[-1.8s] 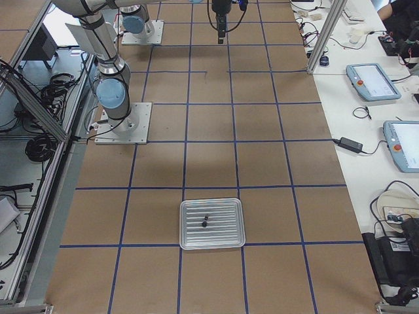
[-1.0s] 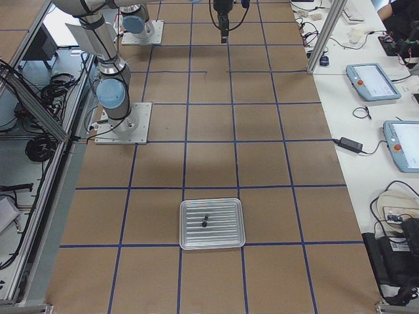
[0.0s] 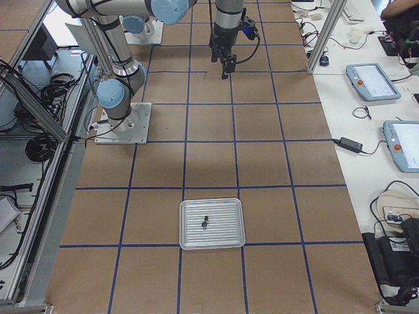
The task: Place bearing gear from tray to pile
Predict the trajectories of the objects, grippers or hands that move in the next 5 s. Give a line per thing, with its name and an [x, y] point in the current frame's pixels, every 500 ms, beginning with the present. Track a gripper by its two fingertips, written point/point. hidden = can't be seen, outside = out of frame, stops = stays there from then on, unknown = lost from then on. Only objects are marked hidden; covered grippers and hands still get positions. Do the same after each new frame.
small black bearing gear: [206, 218] [206, 218] [206, 218] [206, 218] hidden hidden hidden hidden hidden [215, 167] [224, 122]
robot's right gripper: [215, 62]/[225, 78] [211, 88]/[225, 104] [206, 141]/[225, 156] [199, 194]/[221, 204] [194, 213]/[215, 221] [197, 213]/[216, 219] [200, 213]/[218, 219] [204, 216]/[210, 218] [205, 205]/[208, 206] [216, 164]/[219, 166] [232, 113]/[234, 115]

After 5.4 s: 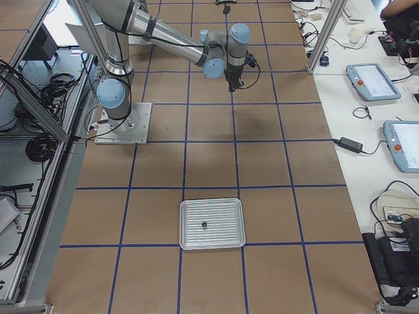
small black bearing gear: [231, 90] [231, 84] [231, 78] [229, 73] [225, 70] [221, 67] [221, 67] [220, 68] [220, 69] [222, 63] [226, 49]
robot's left gripper: outside outside outside outside [225, 11]/[227, 18] [225, 45]/[227, 53] [220, 54]/[222, 63] [219, 61]/[222, 70] [218, 65]/[220, 71] [219, 67]/[220, 69] [224, 61]/[225, 63]
robot's right gripper: [231, 89]/[232, 90] [223, 66]/[223, 68] [224, 64]/[226, 71] [229, 74]/[237, 86] [229, 114]/[242, 125] [213, 158]/[227, 172] [204, 195]/[219, 209] [201, 211]/[215, 224] [200, 218]/[214, 229] [201, 225]/[210, 231] [202, 225]/[207, 229]

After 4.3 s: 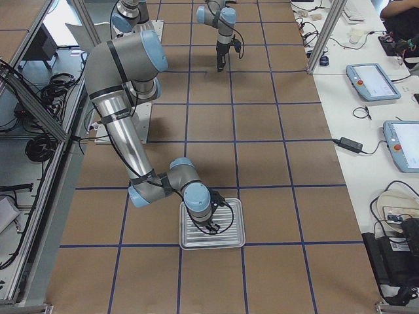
small black bearing gear: [219, 70] [224, 56] [229, 42] [232, 31] hidden hidden hidden hidden hidden hidden hidden
small black bearing gear: hidden hidden hidden [218, 170] [215, 129] [215, 103] [219, 86] [221, 71] stops
robot's left gripper: [219, 66]/[220, 71] [222, 65]/[222, 67] [227, 54]/[228, 56] [229, 23]/[230, 24] [217, 10]/[218, 12] [212, 9]/[212, 10] [213, 5]/[214, 9] outside/[218, 6] [218, 1]/[220, 8] [222, 14]/[225, 22] [220, 44]/[224, 53]
robot's right gripper: [200, 222]/[212, 231] [203, 226]/[208, 230] [205, 214]/[210, 218] [216, 164]/[220, 168] [213, 123]/[217, 127] [210, 96]/[212, 100] [217, 77]/[217, 80] [221, 68]/[221, 71] [224, 59]/[224, 68] [227, 45]/[226, 57] [220, 40]/[221, 51]

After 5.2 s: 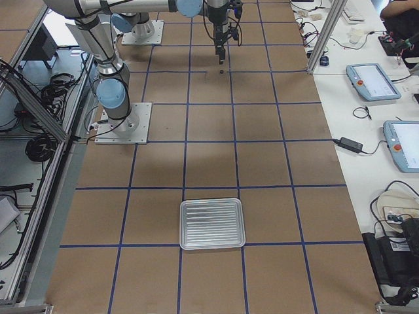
robot's left gripper: [217, 54]/[221, 63] [215, 61]/[218, 71] [221, 63]/[224, 73] [216, 64]/[219, 74] [220, 64]/[224, 74] [220, 65]/[223, 74] [221, 69]/[222, 73] [224, 65]/[225, 68] [227, 56]/[228, 58] [225, 31]/[225, 33] [219, 14]/[219, 16]

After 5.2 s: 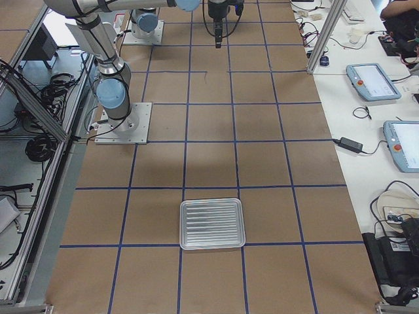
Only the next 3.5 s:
robot's left gripper: [217, 12]/[217, 14] [216, 14]/[217, 16] [216, 14]/[217, 16] [217, 12]/[217, 16] [221, 4]/[223, 12] outside/[233, 1] outside outside

